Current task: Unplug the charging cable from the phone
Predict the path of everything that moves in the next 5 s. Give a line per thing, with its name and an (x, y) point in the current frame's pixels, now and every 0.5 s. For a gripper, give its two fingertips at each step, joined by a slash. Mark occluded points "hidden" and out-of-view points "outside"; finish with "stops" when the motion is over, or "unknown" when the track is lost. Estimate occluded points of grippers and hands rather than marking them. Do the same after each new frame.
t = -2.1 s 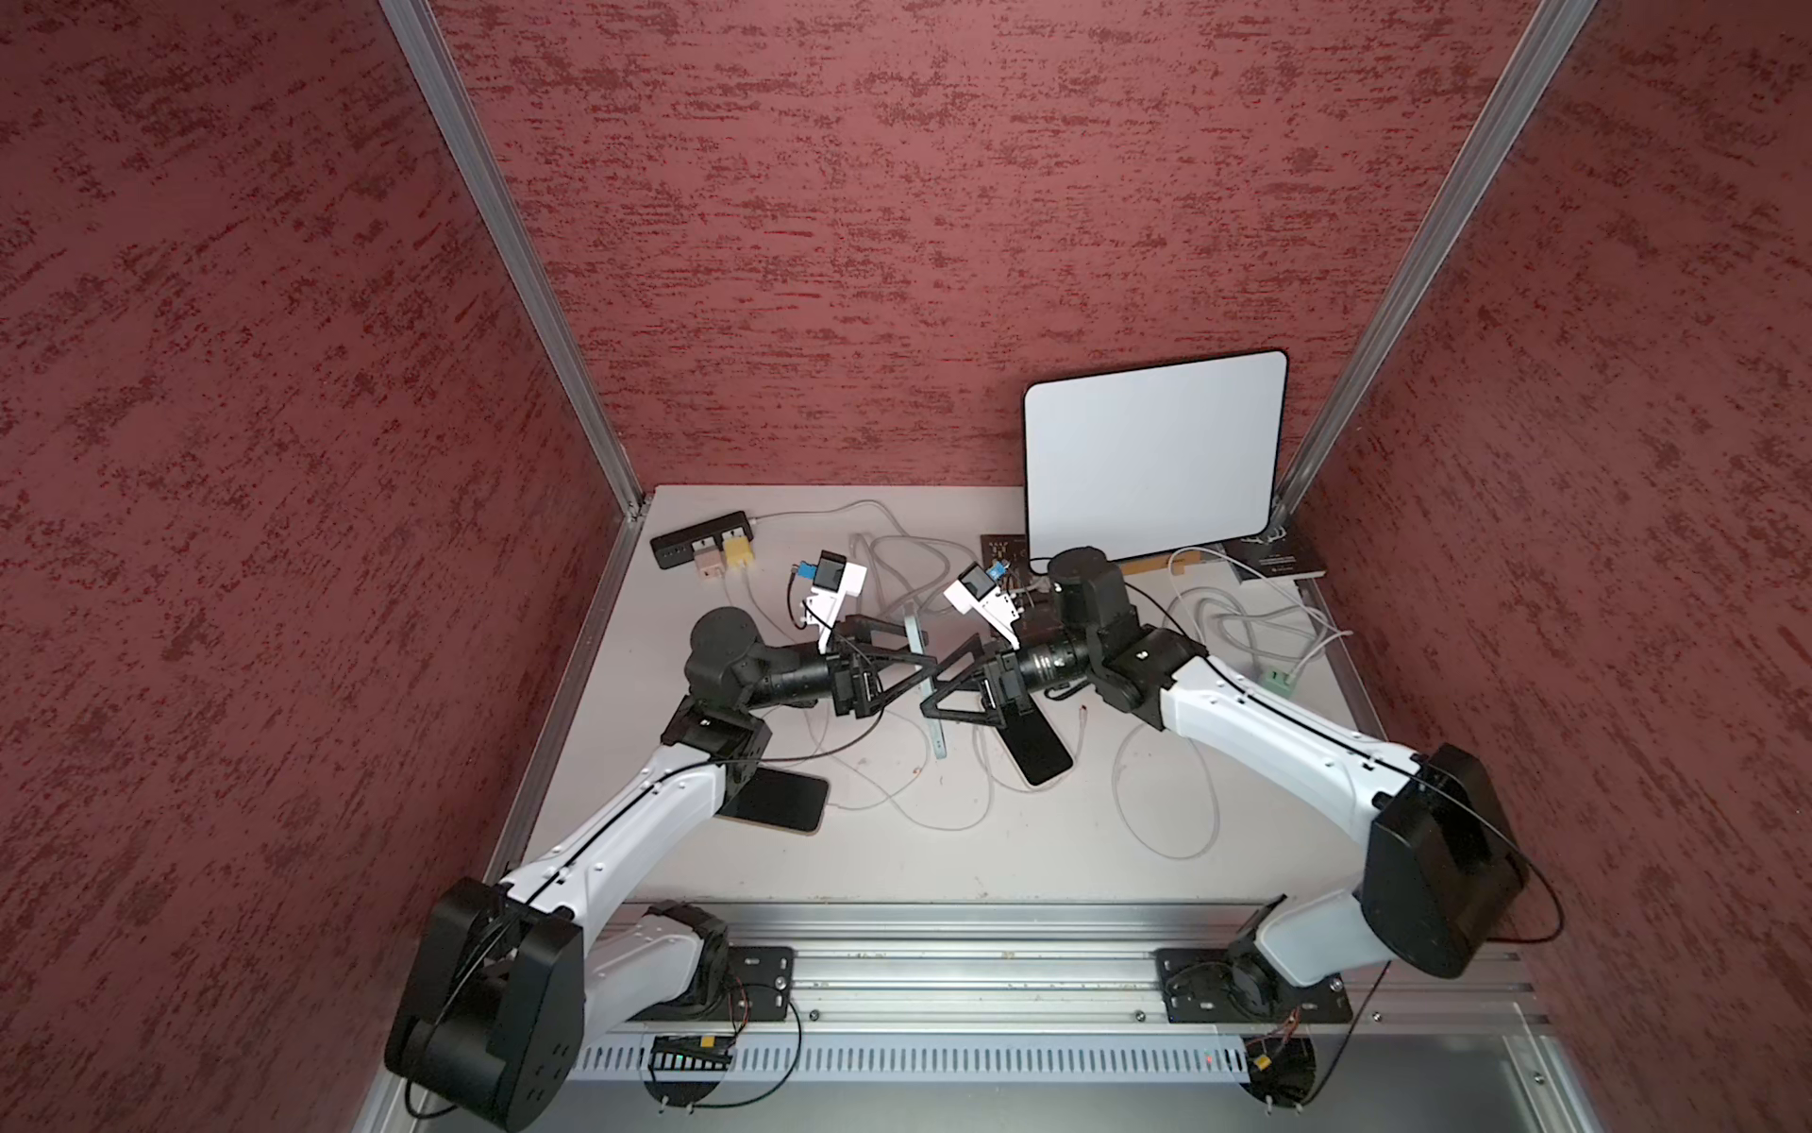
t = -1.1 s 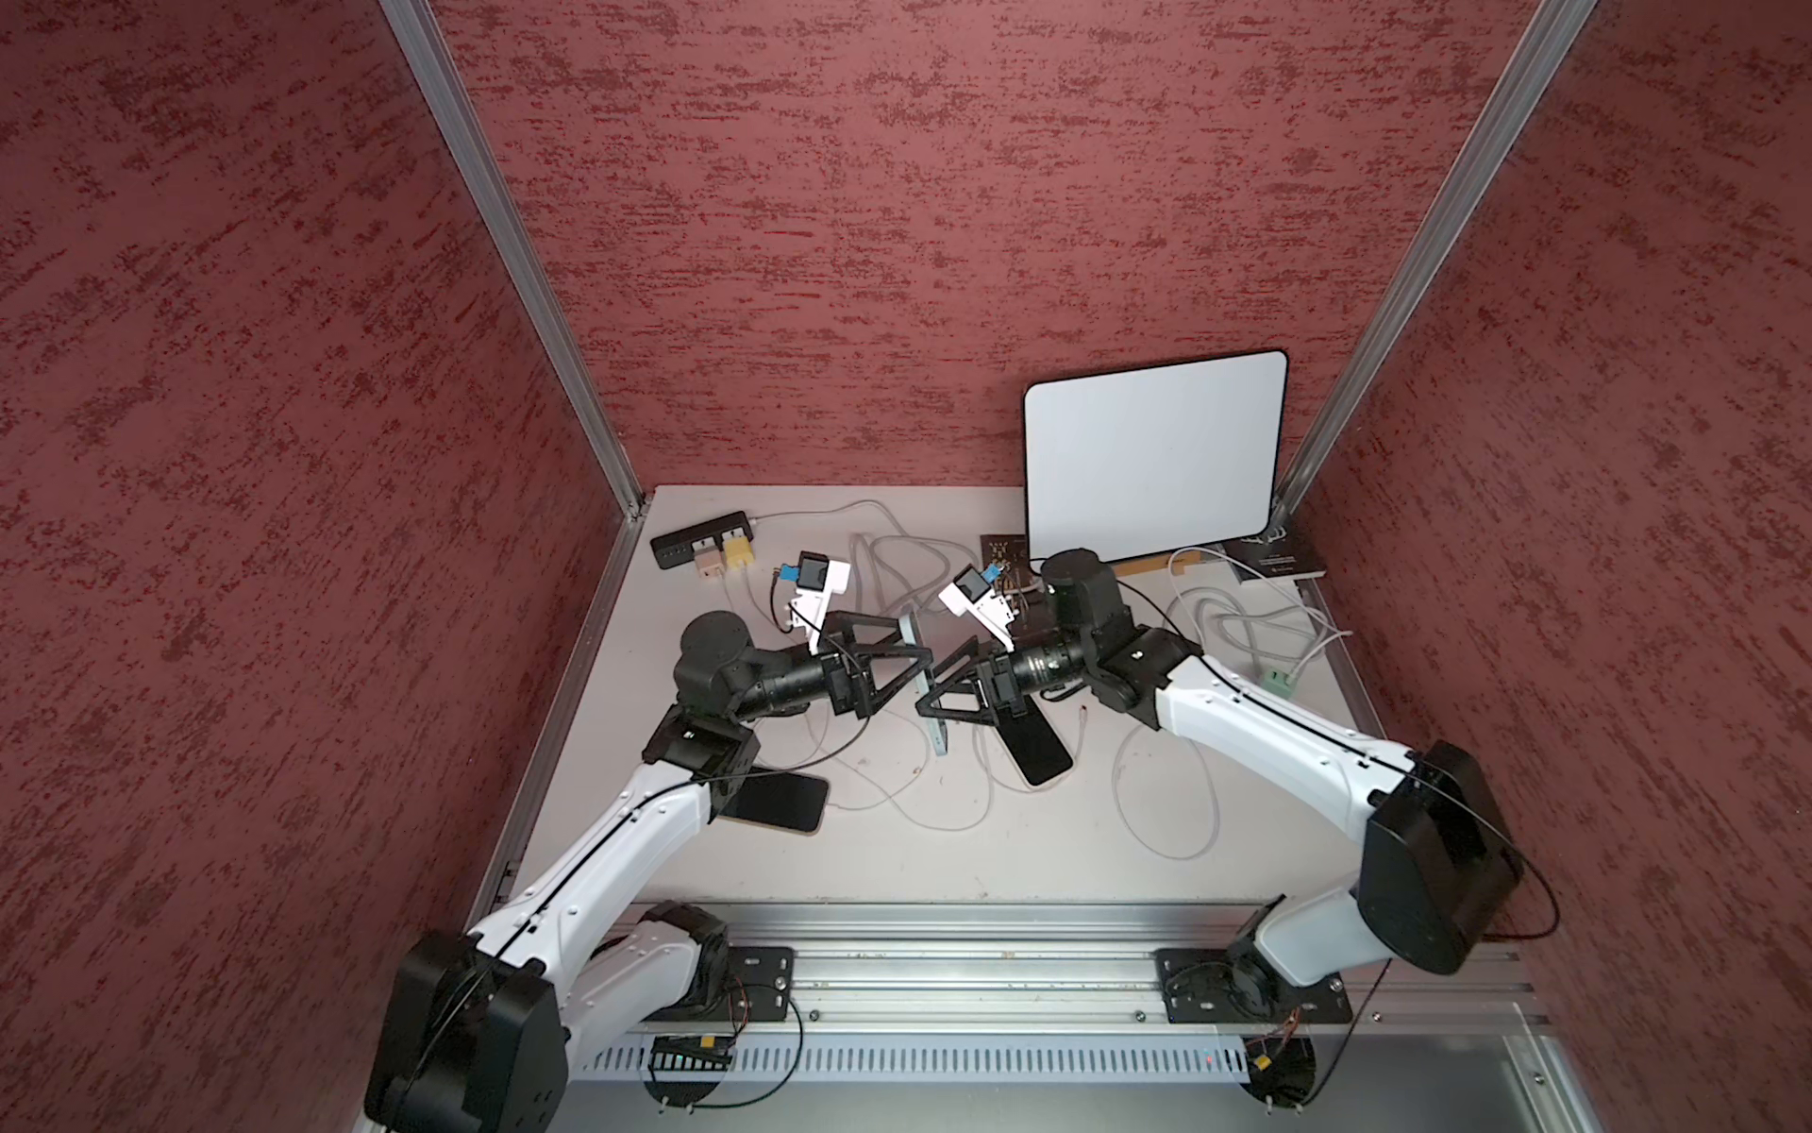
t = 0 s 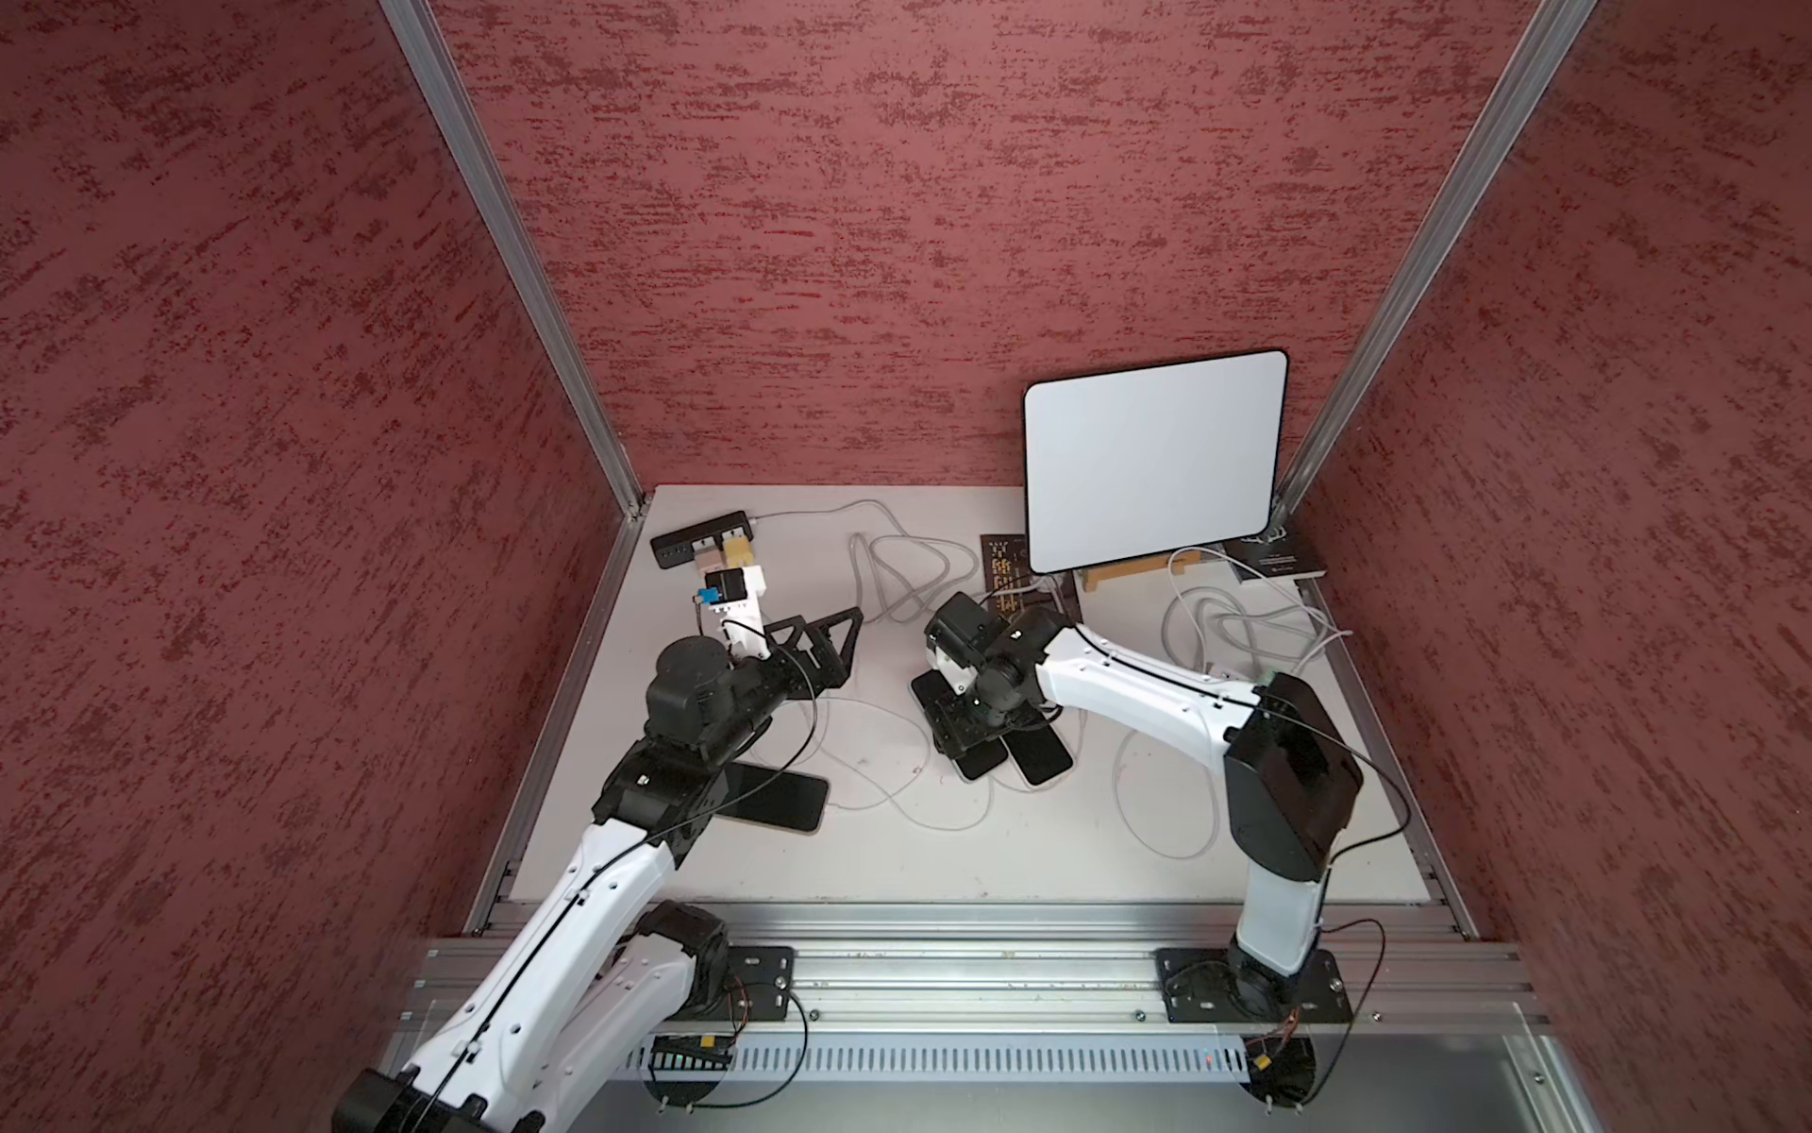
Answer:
phone with pink case: (767, 796) (767, 796) (767, 796) (767, 796) (767, 796) (767, 796) (767, 796) (767, 798) (766, 805) (774, 808) (805, 773)
robot's left gripper: (805, 620)/(860, 614) (799, 624)/(855, 615) (780, 622)/(839, 609) (764, 612)/(824, 596) (761, 606)/(821, 589) stops
robot's right gripper: (940, 747)/(987, 724) (943, 776)/(987, 748) (940, 778)/(989, 747) (910, 756)/(960, 713) (851, 778)/(883, 720) (812, 816)/(834, 751) (792, 832)/(813, 767) (785, 841)/(807, 775) (772, 839)/(792, 778) (778, 837)/(795, 783) (802, 789)/(830, 746)

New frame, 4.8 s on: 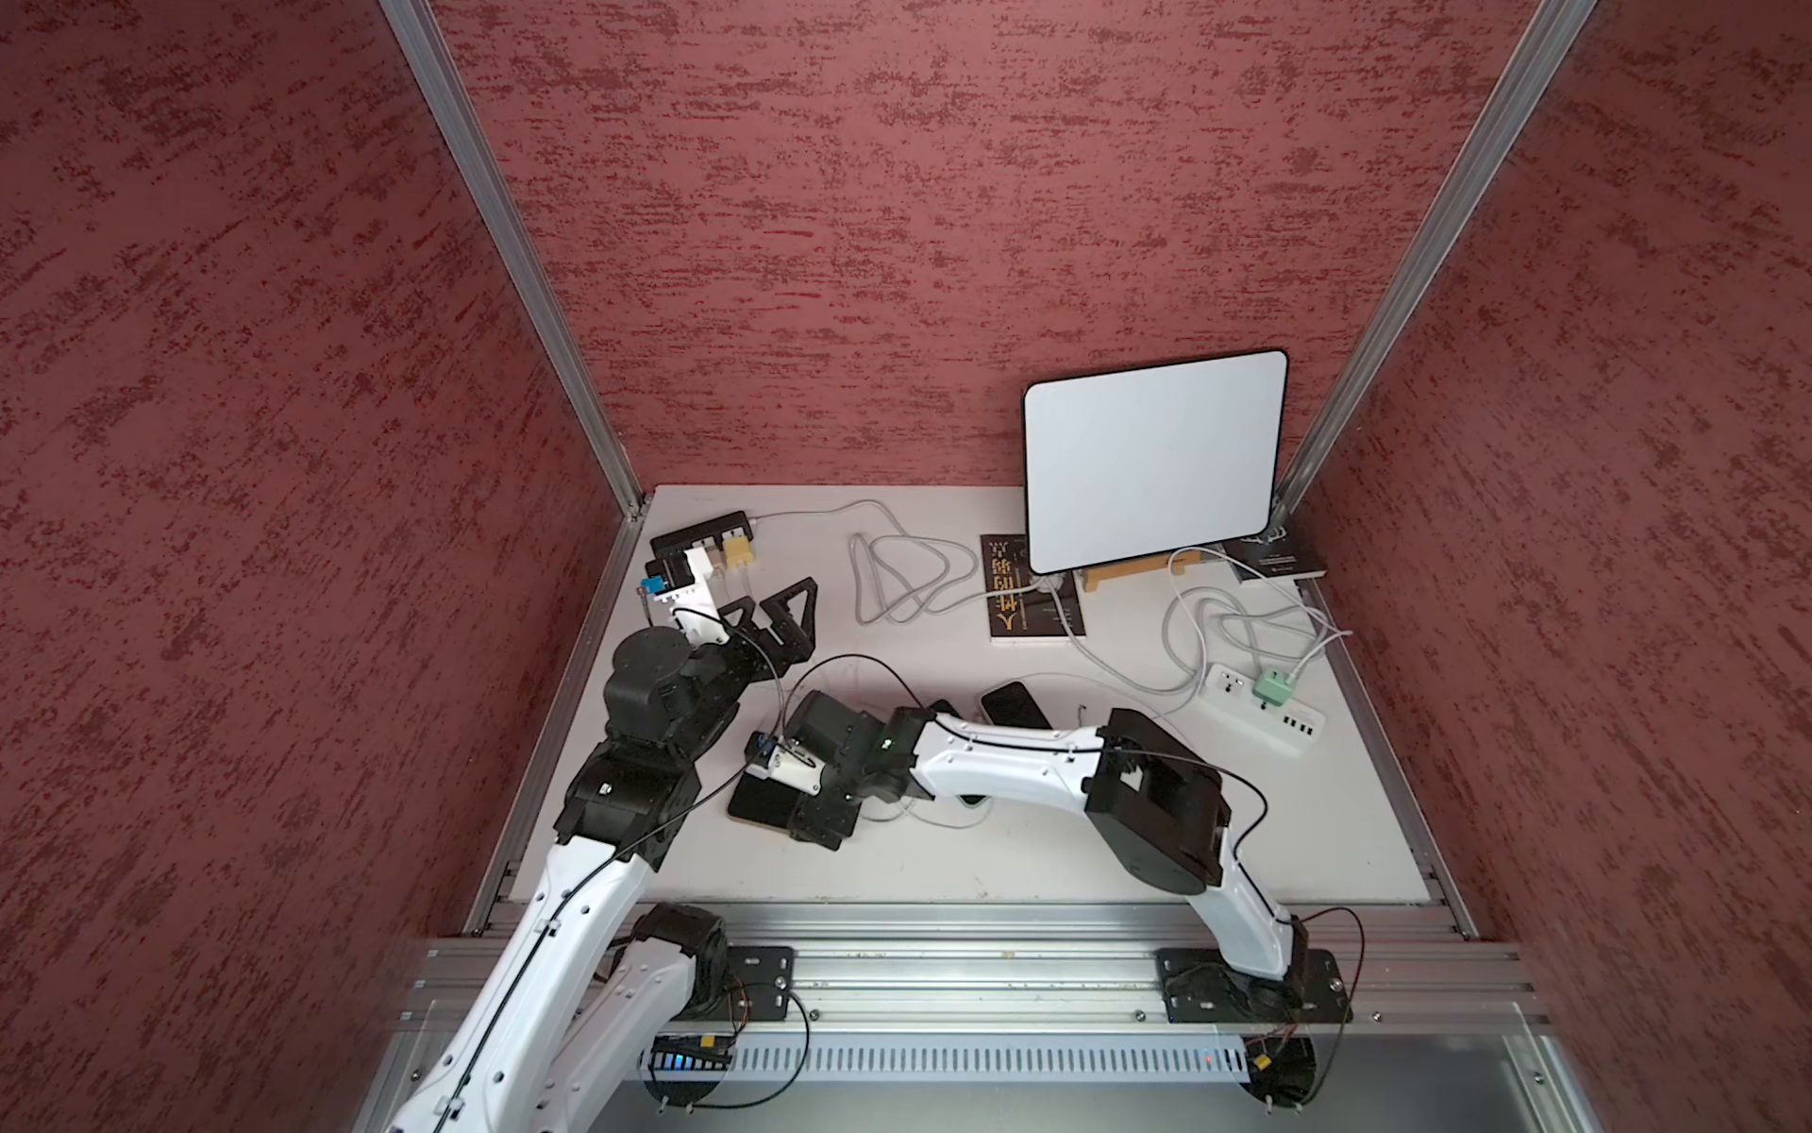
phone with pink case: (787, 804) (832, 725) (862, 686) (889, 651) stops
robot's left gripper: (753, 600)/(813, 584) (764, 599)/(822, 584) (789, 605)/(843, 591) (818, 608)/(855, 594) (850, 601)/(872, 598) (867, 602)/(886, 605) stops
robot's right gripper: (797, 830)/(817, 778) (826, 744)/(861, 721) (861, 689)/(887, 688) (892, 659)/(902, 658) (906, 654)/(906, 647) (911, 653)/(905, 645) (907, 660)/(900, 652) (905, 663)/(898, 654) (901, 670)/(894, 657) (915, 711)/(914, 682) (926, 739)/(930, 704)

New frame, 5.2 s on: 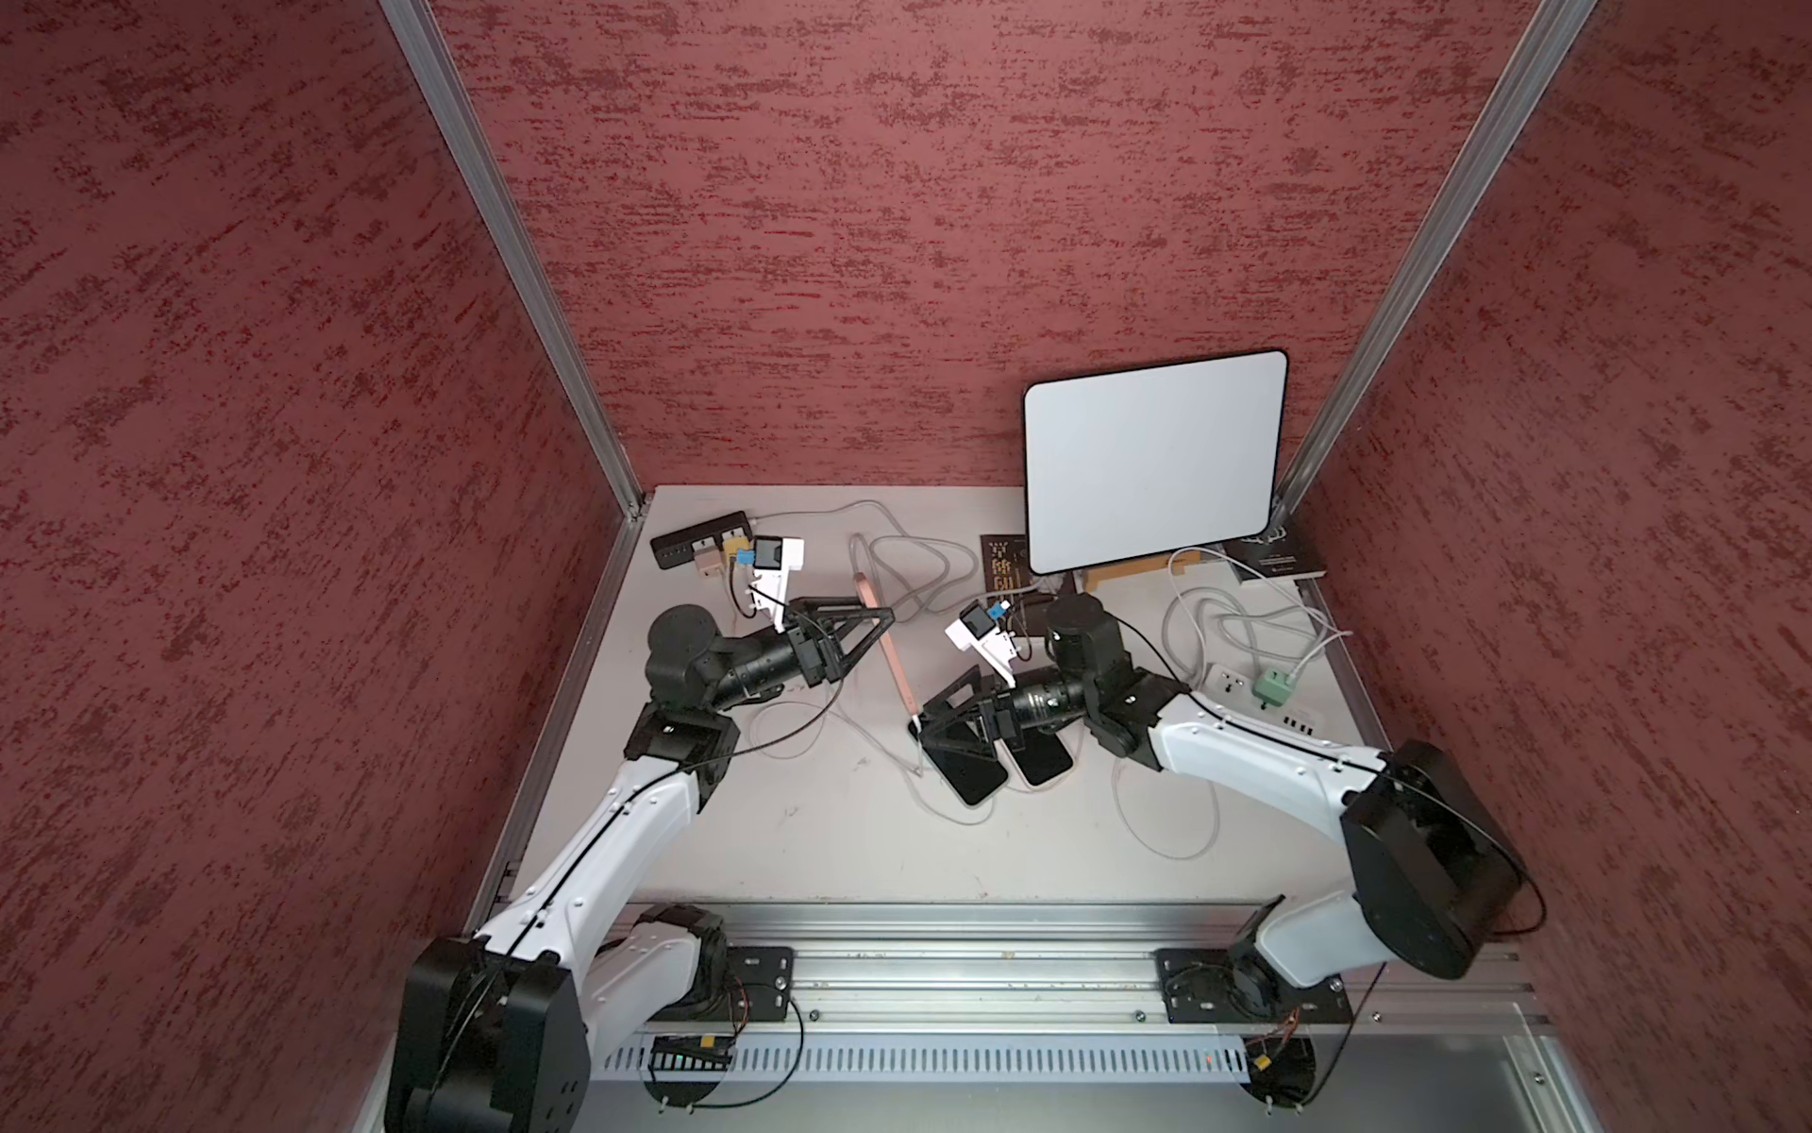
robot's right gripper: (921, 736)/(925, 711) (909, 728)/(910, 721) (906, 729)/(906, 726) (907, 732)/(907, 730) (904, 740)/(905, 738) (872, 735)/(873, 734) (863, 737)/(882, 726) (879, 738)/(902, 711) (905, 767)/(911, 729) (902, 747)/(905, 710) (887, 715)/(887, 684)

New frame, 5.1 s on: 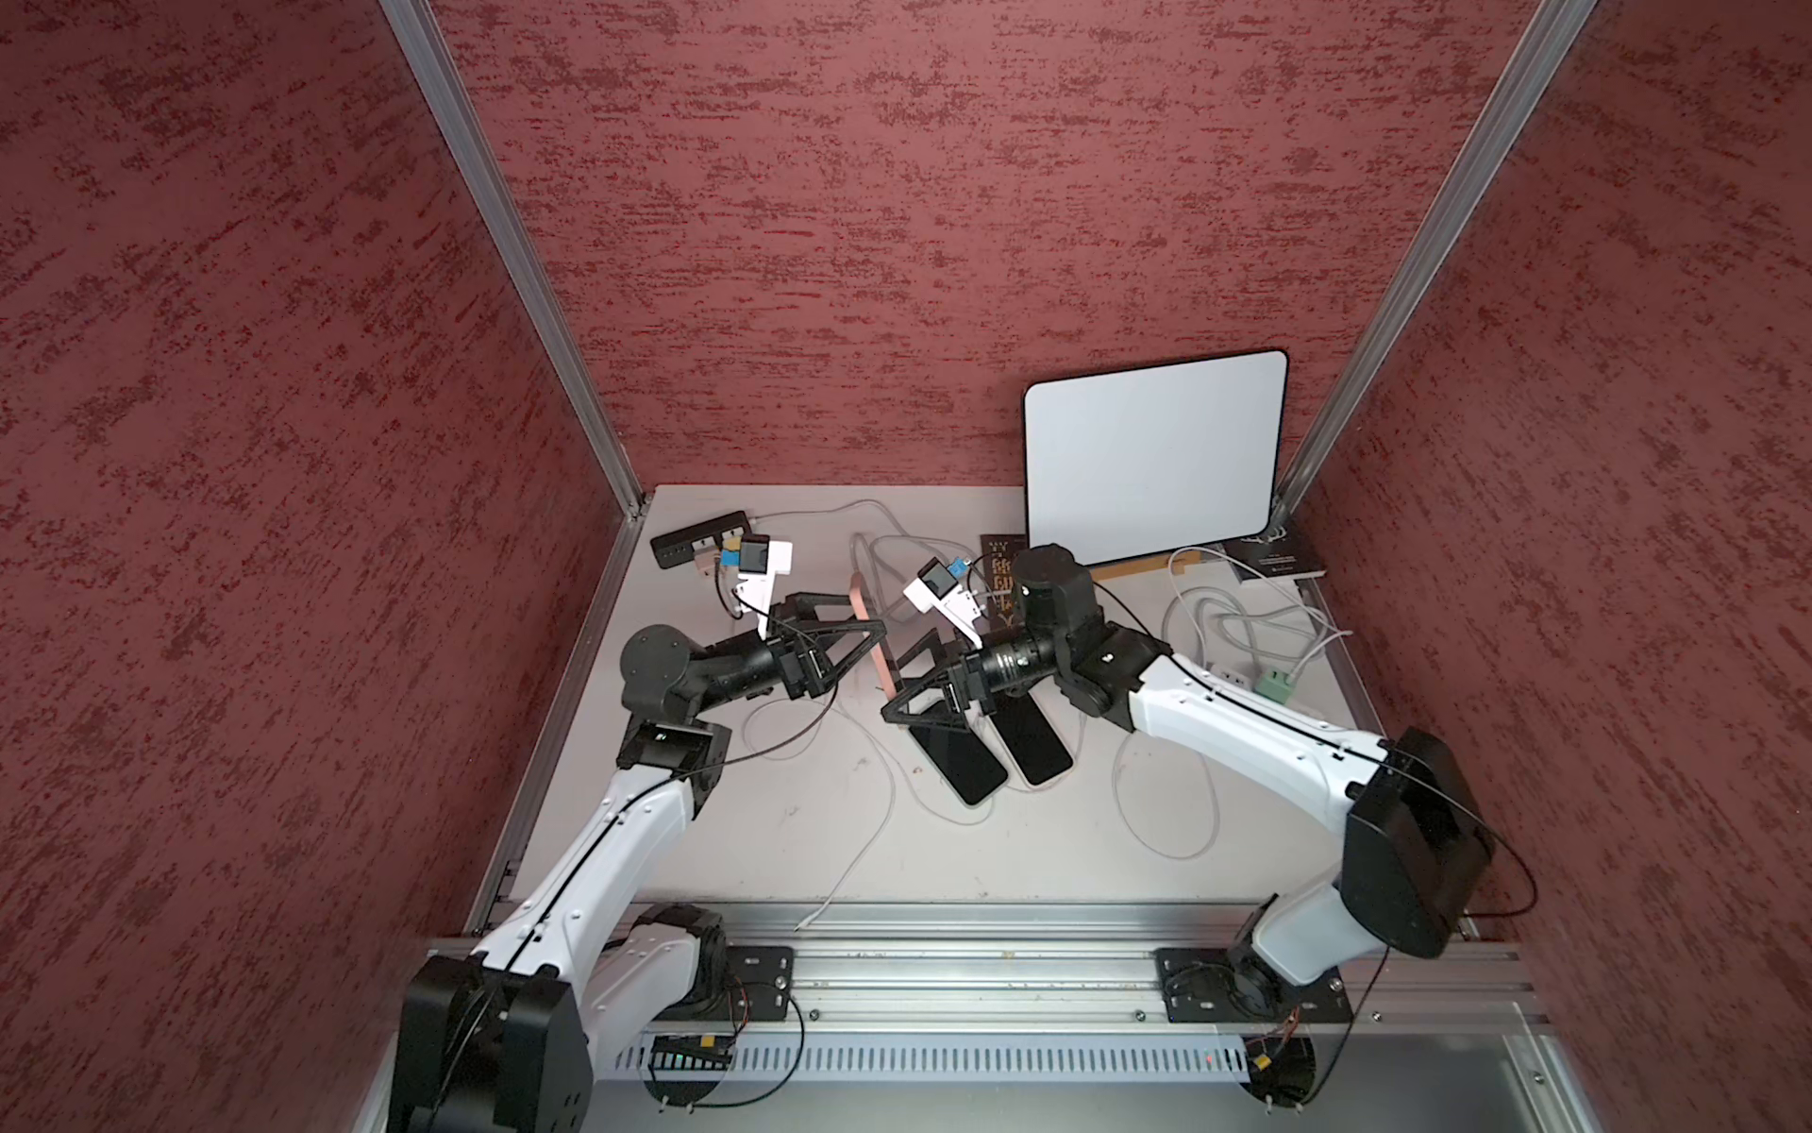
phone with pink case: (878, 654) (878, 654) (878, 657) (878, 676) (878, 696) (864, 734) (853, 774) (852, 789) stops
robot's left gripper: (874, 603)/(883, 627) (876, 604)/(883, 627) (874, 602)/(883, 627) (829, 592)/(863, 606) (775, 597)/(825, 591) (758, 612)/(814, 598) (751, 614)/(809, 598) (748, 616)/(808, 600) (747, 616)/(808, 601) (733, 613)/(797, 598) (710, 636)/(774, 622)
robot's right gripper: (885, 711)/(884, 680) (882, 704)/(880, 679) (881, 702)/(878, 679) (885, 715)/(897, 696) (878, 742)/(911, 714) (875, 781)/(910, 739) (866, 819)/(897, 770) (870, 829)/(900, 779) (872, 832)/(902, 782) (891, 778)/(937, 725) (1022, 669)/(1084, 648)

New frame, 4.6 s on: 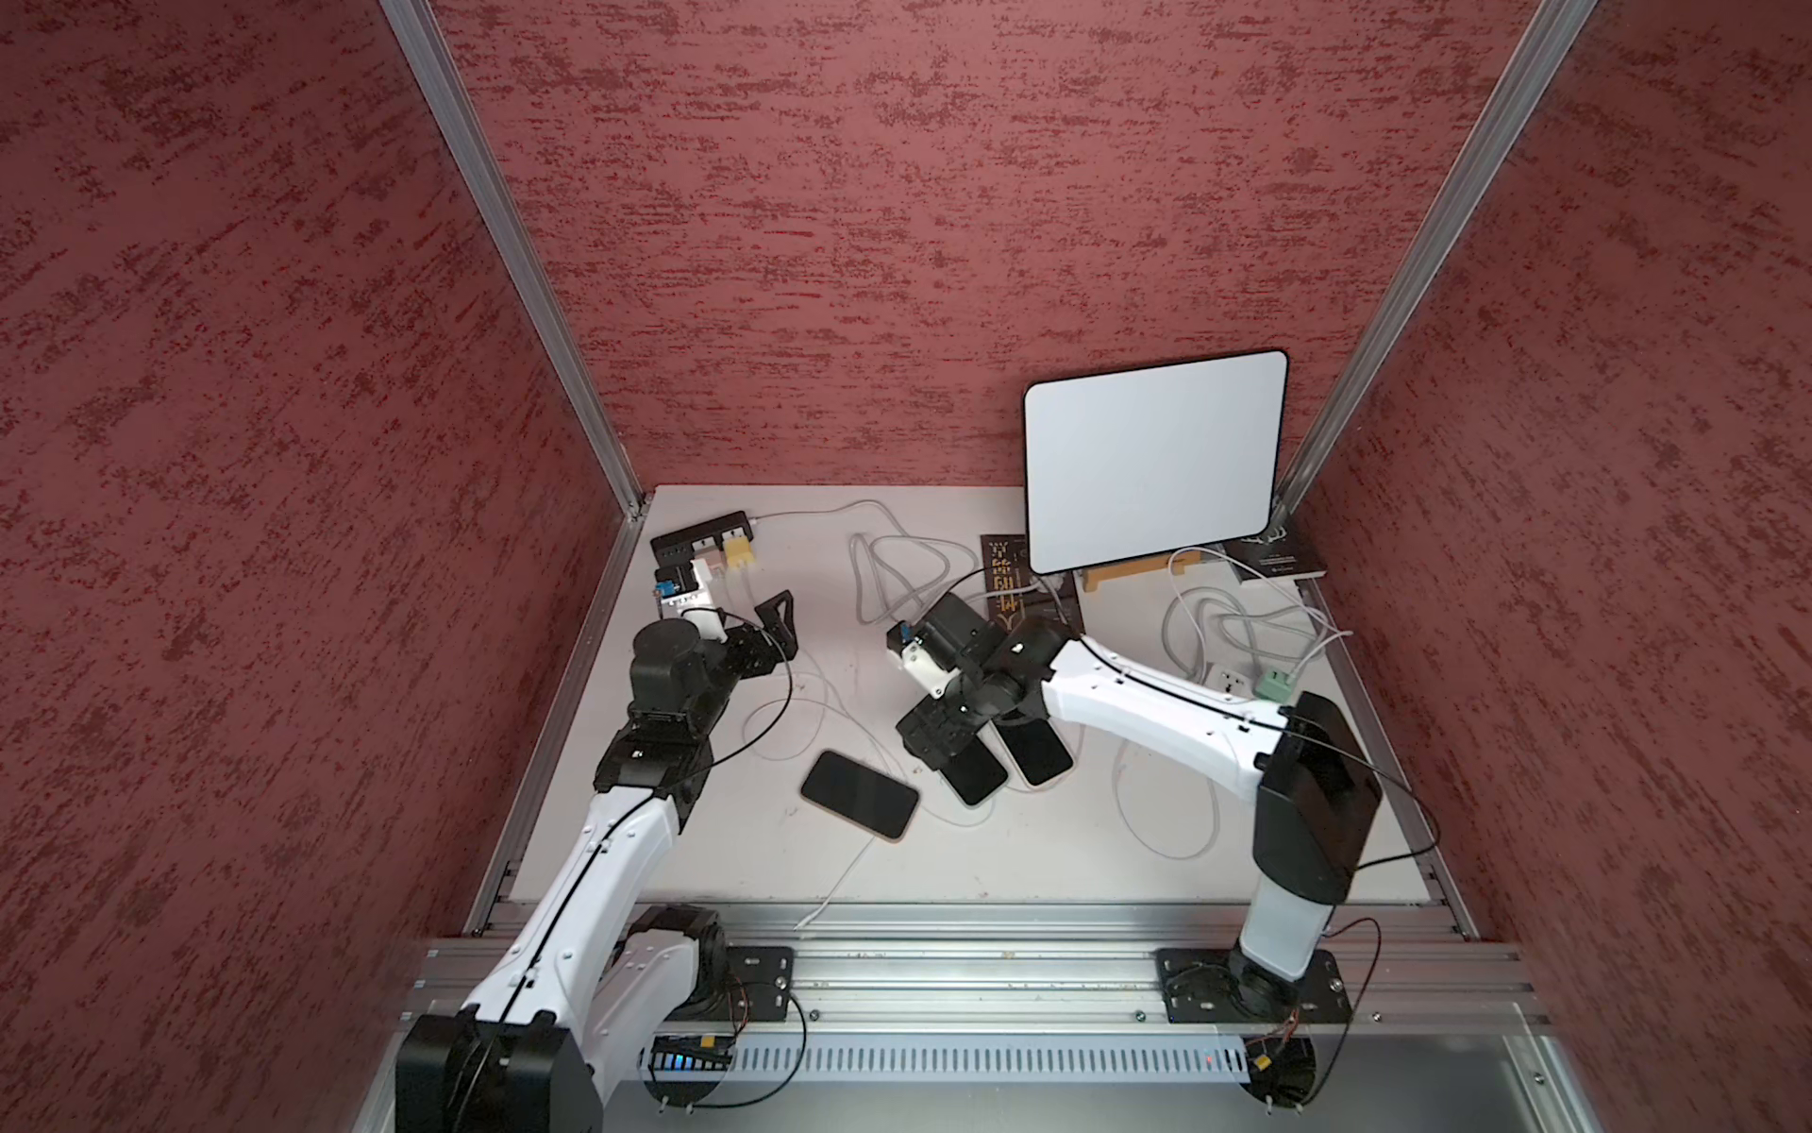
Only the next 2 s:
robot's right gripper: (911, 747)/(961, 700) (1047, 658)/(1110, 642) (1129, 637)/(1195, 635) (1138, 633)/(1205, 631) (1144, 638)/(1211, 638)

